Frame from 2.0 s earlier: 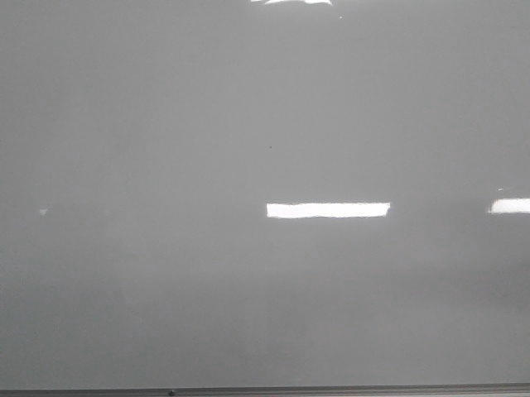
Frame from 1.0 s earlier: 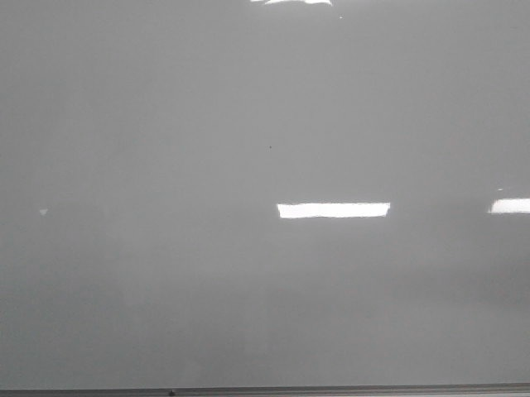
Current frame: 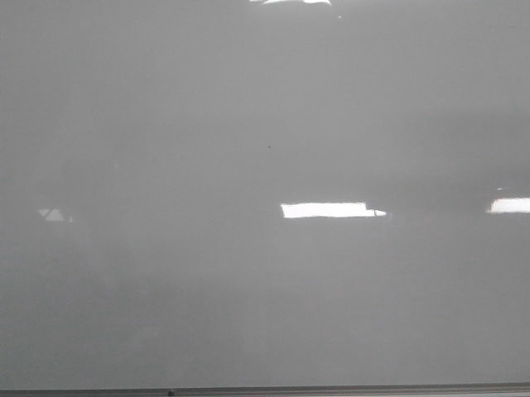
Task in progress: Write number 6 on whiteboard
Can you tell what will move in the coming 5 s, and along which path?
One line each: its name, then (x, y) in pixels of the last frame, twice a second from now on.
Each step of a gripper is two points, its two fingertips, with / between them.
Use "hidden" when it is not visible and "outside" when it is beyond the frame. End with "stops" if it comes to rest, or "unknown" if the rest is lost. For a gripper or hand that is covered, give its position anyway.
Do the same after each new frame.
black whiteboard marker with taped barrel: hidden hidden hidden hidden hidden hidden hidden (49, 100) (170, 115) (190, 109) (270, 99)
robot's left gripper: outside outside outside outside outside outside outside (6, 168)/(8, 180) (142, 120)/(141, 135) (172, 109)/(171, 124) (177, 105)/(175, 120)
robot's right gripper: outside outside outside outside outside outside outside outside (376, 107)/(403, 59) (235, 79)/(285, 41) (263, 89)/(279, 73)

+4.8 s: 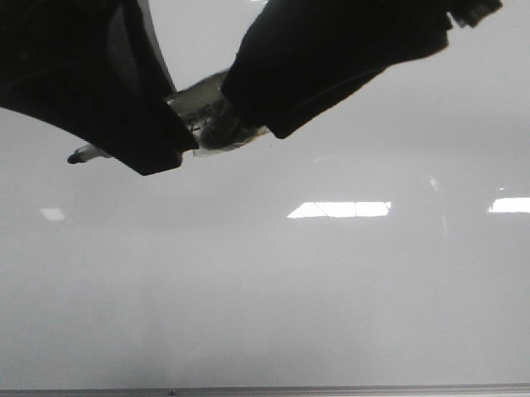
black whiteboard marker with taped barrel: (203, 101) (390, 95) (513, 83) (490, 59) (391, 35) (319, 62) (314, 104) (301, 124) (305, 130) (296, 97) (267, 71)
robot's left gripper: (177, 105)/(175, 120) (204, 62)/(208, 121) (213, 89)/(214, 107) (198, 65)/(198, 65) (6, 62)/(6, 62) outside outside outside outside (138, 2)/(141, 73) (219, 24)/(224, 89)
robot's right gripper: (263, 91)/(279, 75) (362, 102)/(370, 85) outside outside (417, 30)/(436, 24) (342, 48)/(358, 43) (318, 152)/(333, 145) (324, 127)/(339, 121) (361, 97)/(374, 88) (350, 124)/(357, 107) (326, 86)/(331, 67)

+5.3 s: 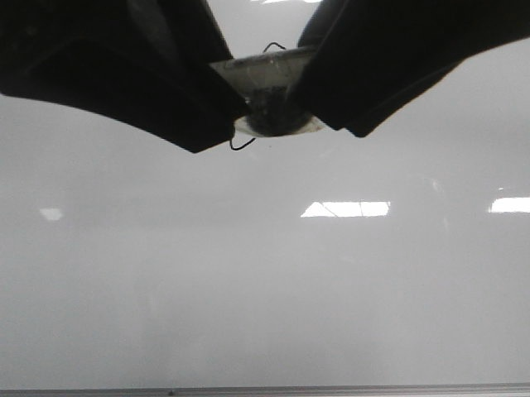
black whiteboard marker with taped barrel: (254, 74) (250, 81) (236, 54) hidden hidden hidden hidden hidden hidden hidden hidden
robot's left gripper: (222, 47)/(223, 89) (209, 69)/(208, 89) (144, 33)/(149, 47) outside outside outside outside outside outside outside outside
robot's right gripper: (329, 91)/(334, 71) (340, 99)/(343, 79) (517, 20)/outside outside outside outside outside outside outside outside outside

